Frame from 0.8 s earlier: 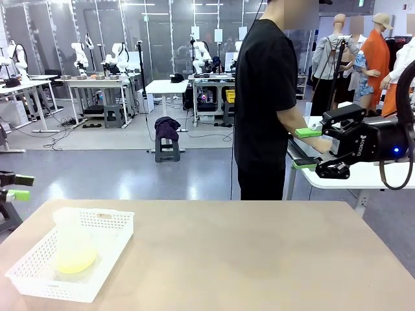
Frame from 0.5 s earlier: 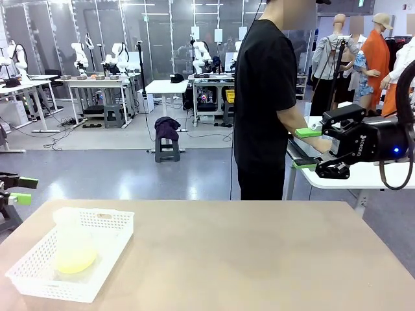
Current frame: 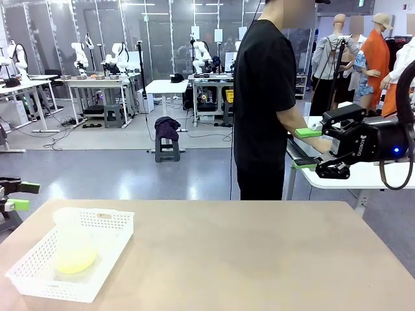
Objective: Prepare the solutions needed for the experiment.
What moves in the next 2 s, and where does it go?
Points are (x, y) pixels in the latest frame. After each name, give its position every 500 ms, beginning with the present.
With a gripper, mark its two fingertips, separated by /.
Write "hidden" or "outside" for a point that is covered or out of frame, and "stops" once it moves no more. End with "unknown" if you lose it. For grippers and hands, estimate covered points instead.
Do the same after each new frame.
robot's left gripper: (29, 206)/(39, 189) (19, 200)/(36, 190) (4, 197)/(26, 197) outside/(17, 208) outside/(6, 208)

